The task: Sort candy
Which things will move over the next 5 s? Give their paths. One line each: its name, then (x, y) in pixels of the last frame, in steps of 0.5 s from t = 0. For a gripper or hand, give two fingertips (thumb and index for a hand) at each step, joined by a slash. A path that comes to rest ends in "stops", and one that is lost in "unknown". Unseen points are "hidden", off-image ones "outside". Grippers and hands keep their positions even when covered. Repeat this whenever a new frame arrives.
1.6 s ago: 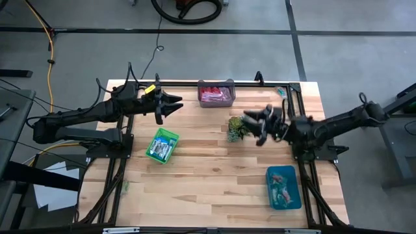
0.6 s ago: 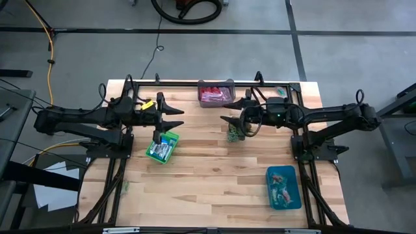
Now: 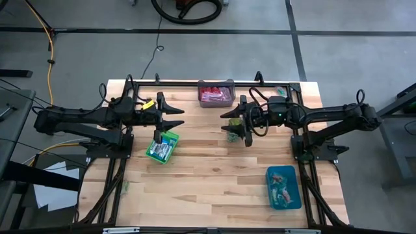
pale green wrapped candy: (125, 186) (125, 186) (125, 186) (125, 186) hidden hidden (170, 167) (209, 116) (216, 119) (216, 116) (216, 113)
robot's left gripper: (184, 112)/(184, 121) (185, 114)/(184, 121) (146, 171)/(151, 175) (128, 180)/(134, 185) (126, 177)/(129, 184) (125, 182)/(127, 187) (158, 181)/(158, 181) (207, 113)/(207, 113) (216, 116)/(216, 116) (216, 112)/(216, 112) (215, 108)/(215, 109)
robot's right gripper: (222, 127)/(221, 117) (222, 127)/(221, 118) (222, 129)/(221, 119) (222, 128)/(222, 118) (222, 129)/(222, 119) (223, 129)/(222, 120) (224, 129)/(224, 120) (226, 126)/(225, 117) (216, 124)/(216, 115) (215, 124)/(216, 115) (215, 118)/(216, 113)

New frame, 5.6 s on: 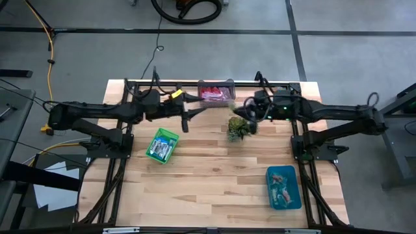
pale green wrapped candy: (232, 107) (274, 172) (274, 177) (275, 182) stops
robot's left gripper: (207, 100)/(208, 108) (188, 98)/(190, 106) (188, 100)/(189, 108) (188, 104)/(189, 112) (185, 102)/(186, 110) (184, 113)/(183, 118) (191, 116)/(191, 116) (171, 114)/(171, 114) (168, 120)/(168, 120) stops
robot's right gripper: (232, 111)/(232, 111) (278, 174)/(278, 174) (282, 181)/(282, 181) (282, 184)/(286, 181) (271, 179)/(276, 175) (240, 128)/(240, 123) (247, 115)/(247, 115) (253, 116)/(253, 116) (265, 118)/(265, 118) (274, 116)/(274, 116) (274, 112)/(274, 112)

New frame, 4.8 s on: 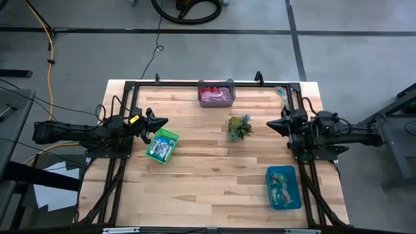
pale green wrapped candy: (285, 103) (285, 103) (285, 103) (285, 103) (285, 103) hidden hidden hidden (273, 126) (277, 164) (277, 185)
robot's right gripper: (266, 124)/(266, 124) (275, 95)/(275, 95) (276, 79)/(276, 79) (277, 95)/(282, 95) (282, 101)/(288, 100) (281, 105)/(286, 104) (282, 106)/(283, 106) (275, 97)/(275, 97) (274, 127)/(274, 127) (281, 168)/(281, 168) (287, 191)/(288, 187)

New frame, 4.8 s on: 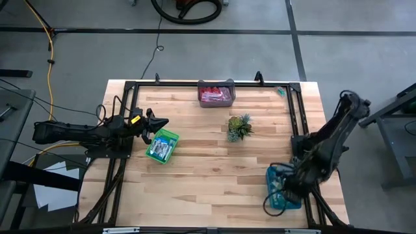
human hand: outside outside outside outside (263, 222)/(273, 219) (262, 217)/(272, 214) (265, 219)/(275, 215) (269, 222)/(278, 219) (273, 226)/(281, 222) (278, 229)/(283, 225) outside
robot's right gripper: (284, 187)/(284, 187) (286, 193)/(289, 186) (251, 122)/(259, 120) (270, 79)/(277, 82) (278, 88)/(282, 93) (281, 88)/(284, 94) (279, 89)/(282, 93) (282, 90)/(285, 91) (284, 90)/(284, 90) (282, 91)/(282, 91) (281, 88)/(281, 88)

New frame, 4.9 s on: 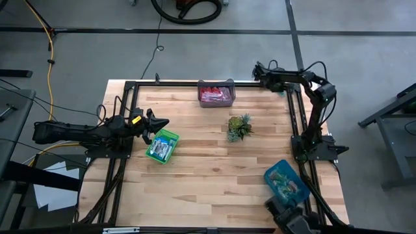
teal wrapped candy: (281, 92) hidden hidden hidden hidden hidden hidden (258, 118) (258, 121) (274, 145) (285, 171)
gray bin of pink candies: (216, 94) (216, 94) (215, 94) (211, 96) (203, 101) stops
small succulent plant: (239, 128) (239, 128) (239, 128) (238, 130) (235, 137) stops
robot's right gripper: (282, 88)/(282, 88) (276, 91)/(276, 91) (267, 95)/(267, 95) (259, 110)/(259, 110) (258, 119)/(258, 119) (269, 120)/(269, 120) (256, 123)/(261, 119) (260, 126)/(266, 120) (266, 122)/(267, 121) (273, 145)/(273, 145) (299, 176)/(299, 176)

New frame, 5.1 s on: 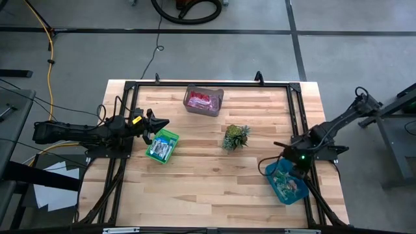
robot's right gripper: (300, 178)/(300, 178) (293, 180)/(295, 176) (256, 158)/(255, 152) (250, 120)/(251, 115) (258, 122)/(258, 122) (257, 129)/(257, 129) (262, 132)/(262, 132) stops

